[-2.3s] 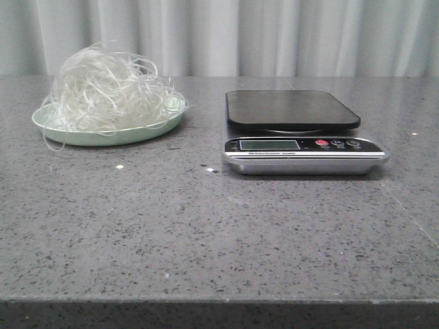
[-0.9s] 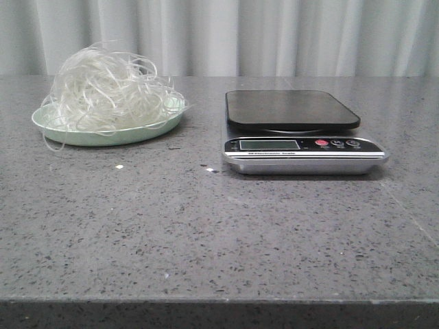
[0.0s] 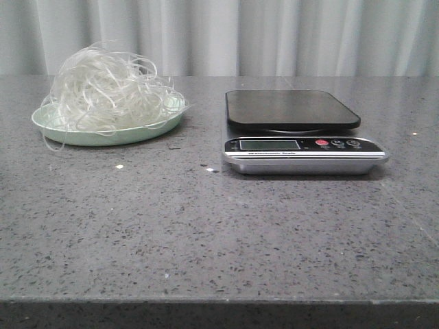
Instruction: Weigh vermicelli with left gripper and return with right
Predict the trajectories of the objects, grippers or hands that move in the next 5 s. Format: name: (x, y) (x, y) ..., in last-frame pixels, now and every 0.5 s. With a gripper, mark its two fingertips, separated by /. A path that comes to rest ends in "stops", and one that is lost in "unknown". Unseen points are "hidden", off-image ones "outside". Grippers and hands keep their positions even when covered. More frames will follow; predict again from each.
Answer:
white vermicelli bundle: (111, 94) (111, 94) (111, 94) (112, 96) (112, 99) (112, 90) hidden (303, 7) (302, 42) (302, 78) (301, 83)
left gripper: outside outside (47, 25)/(56, 15) (66, 55)/(75, 45) (96, 100)/(104, 89) (96, 76)/(104, 67) outside outside outside (285, 58)/(294, 48) (281, 65)/(289, 54)

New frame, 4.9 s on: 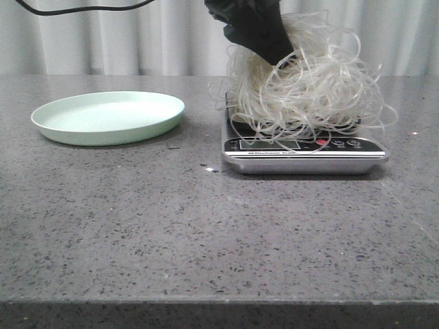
left gripper: (284, 66)/(292, 56) (270, 60)/(281, 48) outside outside outside outside outside outside outside outside outside

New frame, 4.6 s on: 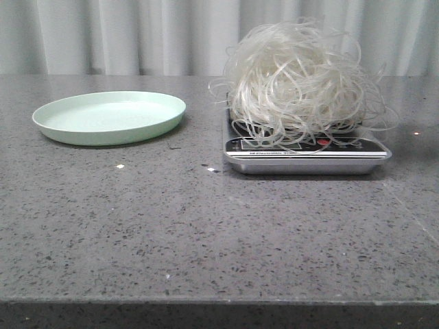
white vermicelli bundle: (300, 82) (300, 86) (298, 92) (296, 78) hidden hidden hidden (118, 84) (117, 87) (112, 92) (112, 94)
right gripper: outside (276, 69)/(312, 63) (268, 100)/(287, 93) (271, 76)/(289, 70) outside outside outside (97, 66)/(115, 63) (92, 67)/(128, 62) (98, 21)/(139, 20) outside

